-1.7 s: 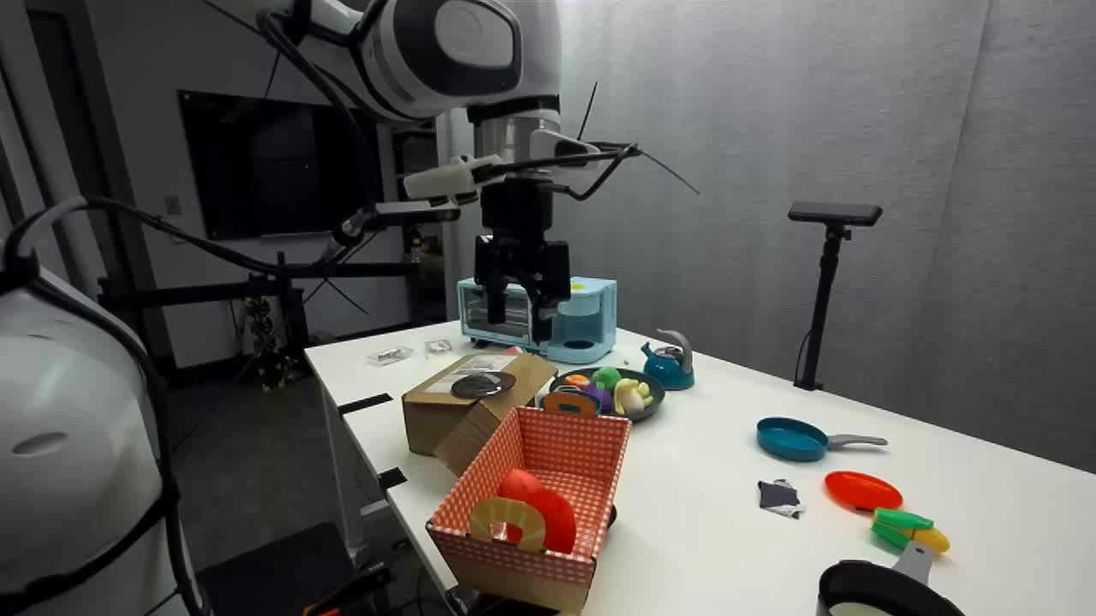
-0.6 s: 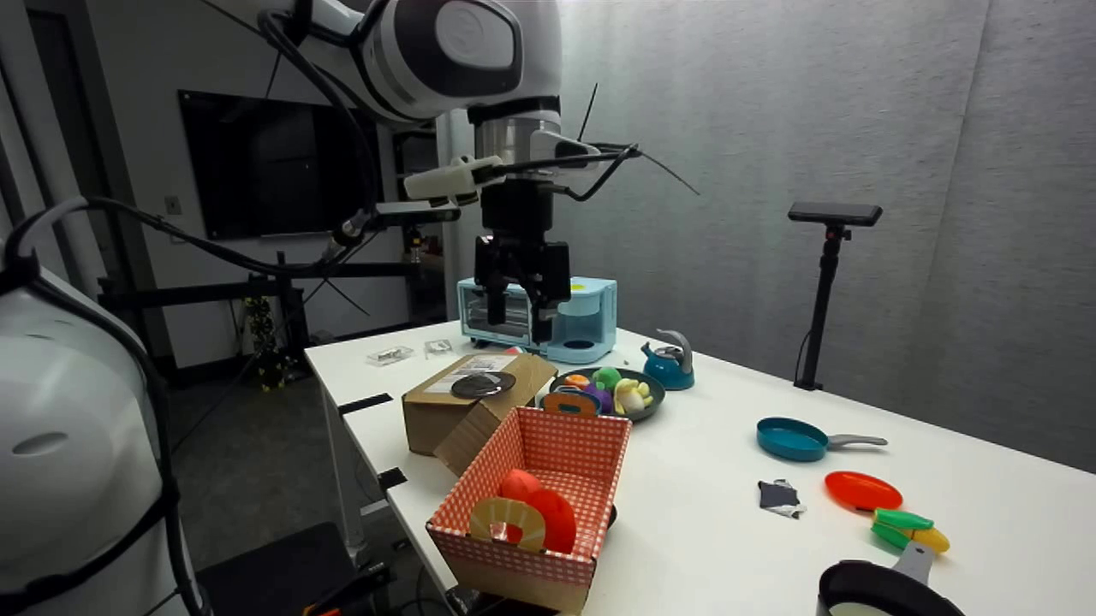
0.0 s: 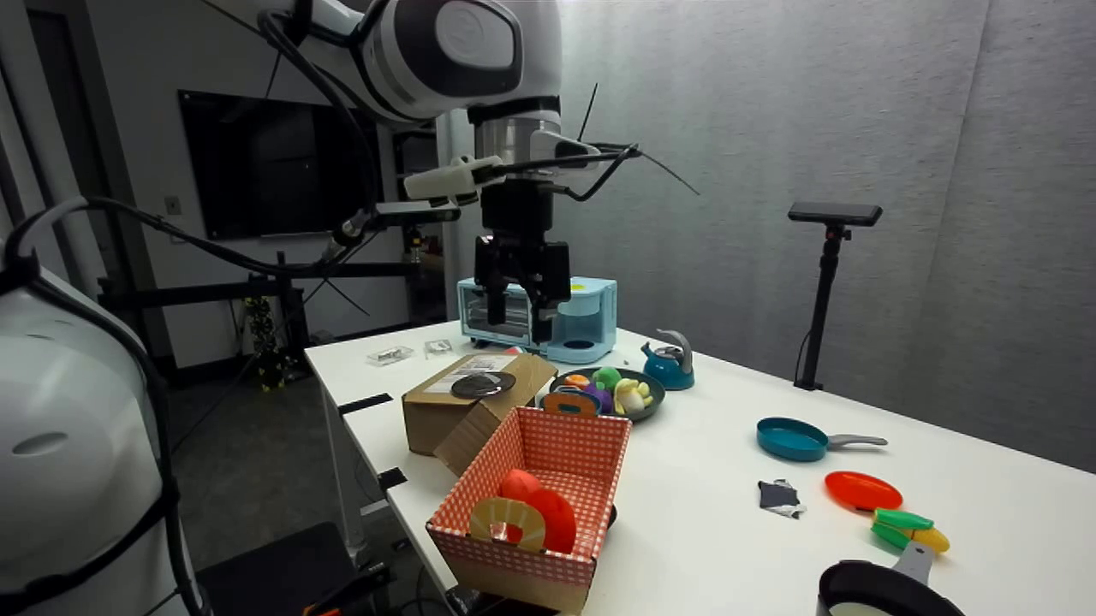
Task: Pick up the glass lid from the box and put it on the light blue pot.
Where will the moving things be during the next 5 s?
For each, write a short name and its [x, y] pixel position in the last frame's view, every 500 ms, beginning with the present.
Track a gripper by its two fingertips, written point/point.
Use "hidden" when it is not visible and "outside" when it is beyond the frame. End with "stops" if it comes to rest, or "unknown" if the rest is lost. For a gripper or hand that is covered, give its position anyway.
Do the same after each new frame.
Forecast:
gripper: [540, 341]/[499, 326] [541, 341]/[499, 326] [559, 343]/[510, 338] [573, 326]/[523, 326] [593, 313]/[549, 311] [590, 320]/[553, 316] [586, 316]/[553, 312] [588, 325]/[555, 321] [568, 354]/[535, 349] [536, 376]/[506, 370] [528, 383]/[499, 375]

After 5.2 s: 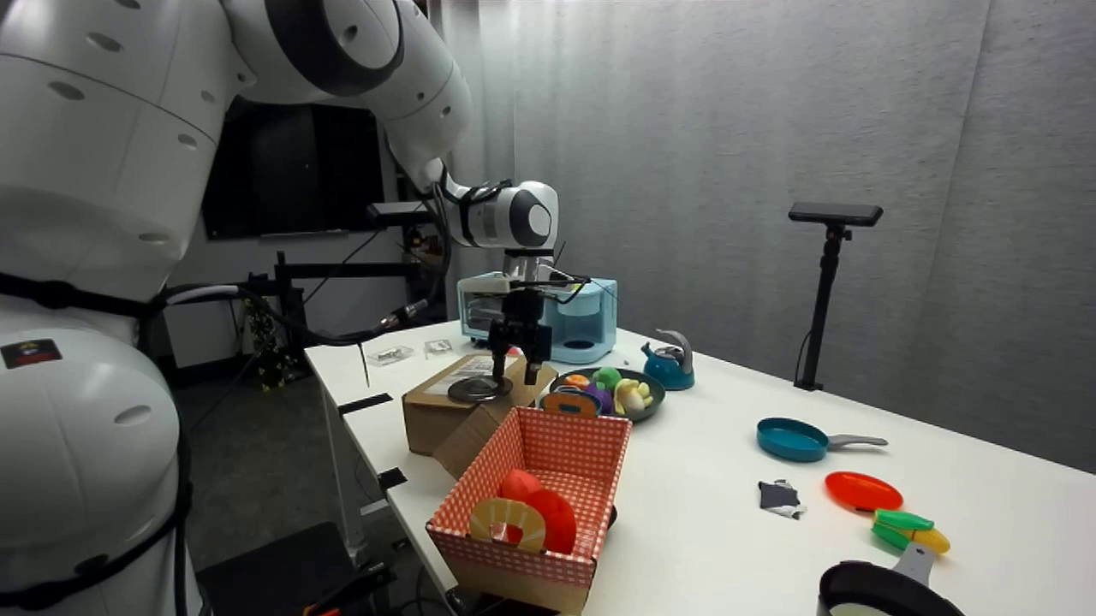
round glass lid: [479, 388] [479, 388] [479, 388] [479, 388] [476, 388] [478, 389] [485, 390] [503, 386] [592, 370] [657, 356] [632, 363]
gripper: [528, 383]/[499, 375] [536, 378]/[513, 370] [518, 382]/[505, 373] [486, 380]/[482, 372] [475, 380]/[473, 372] [475, 381]/[474, 373] [476, 382]/[475, 376] [479, 382]/[480, 376] [579, 365]/[577, 364] [657, 346]/[645, 347] [623, 357]/[607, 359]

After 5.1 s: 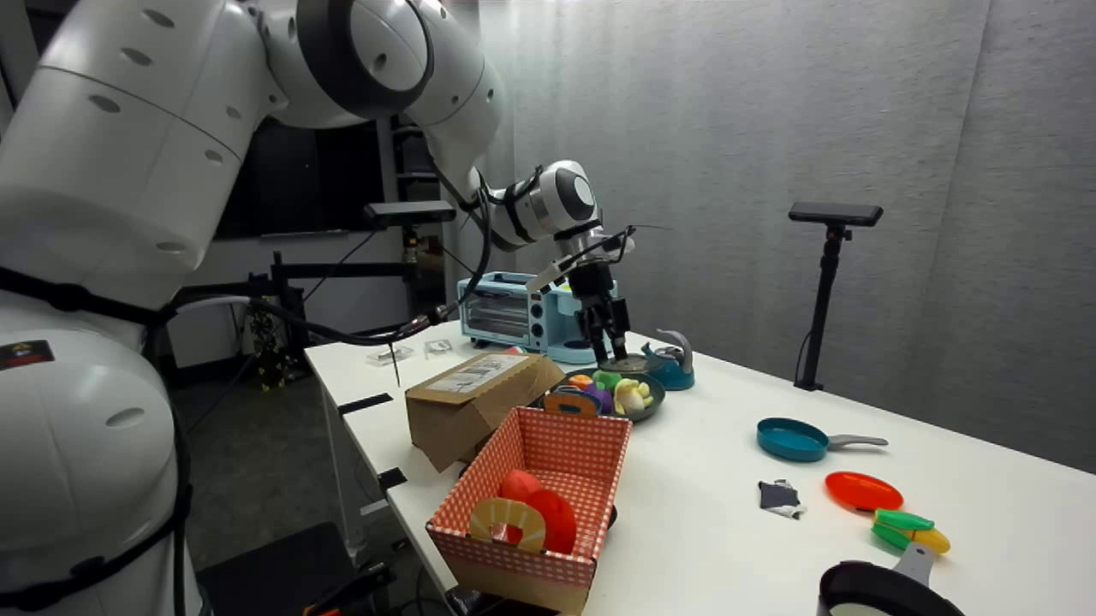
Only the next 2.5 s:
round glass lid: [627, 364] [608, 370] [587, 371] [577, 378] [568, 384] [558, 390]
gripper: [621, 358]/[604, 360] [604, 363]/[585, 364] [582, 365]/[562, 365] [563, 367]/[543, 367] stops

